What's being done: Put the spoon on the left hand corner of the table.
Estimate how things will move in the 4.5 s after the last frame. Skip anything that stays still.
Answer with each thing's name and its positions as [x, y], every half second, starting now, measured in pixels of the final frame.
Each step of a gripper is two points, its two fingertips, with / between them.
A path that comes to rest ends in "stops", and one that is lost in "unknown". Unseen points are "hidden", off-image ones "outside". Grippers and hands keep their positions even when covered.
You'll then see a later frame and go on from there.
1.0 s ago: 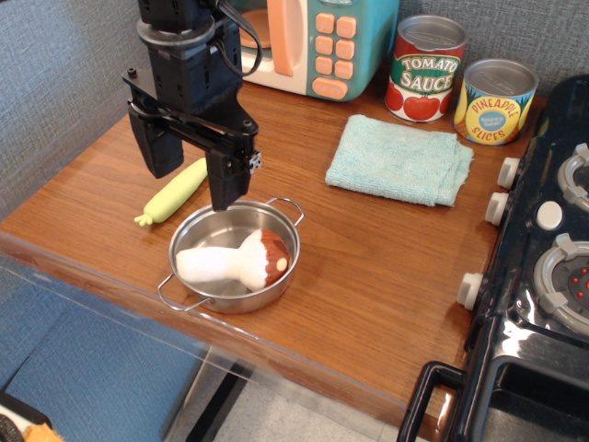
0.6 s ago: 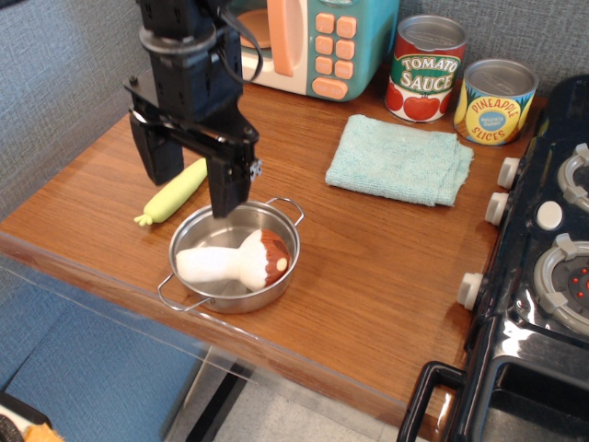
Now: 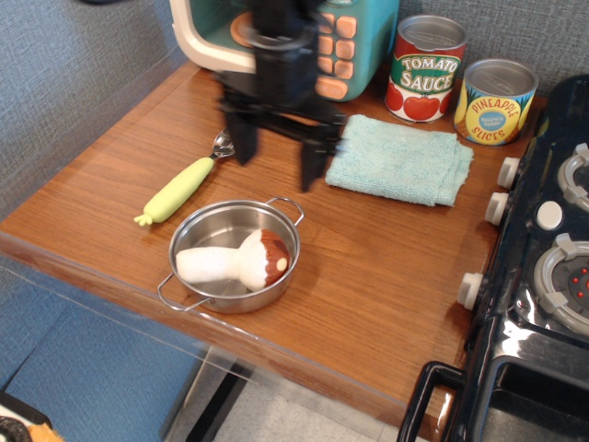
spoon with green handle: [191, 176] [191, 176] [191, 176] [192, 176] [191, 177] [180, 172] [140, 160] [115, 170] [90, 180] [88, 180]
black robot gripper: [244, 164]/[306, 191] [270, 148]/[331, 170] [182, 164]/[241, 176] [175, 179]/[225, 198] [164, 188]/[206, 204] [159, 184]/[185, 196] [119, 168]/[143, 179] [93, 177]/[119, 190] [67, 187]/[95, 201] [50, 180]/[92, 200]

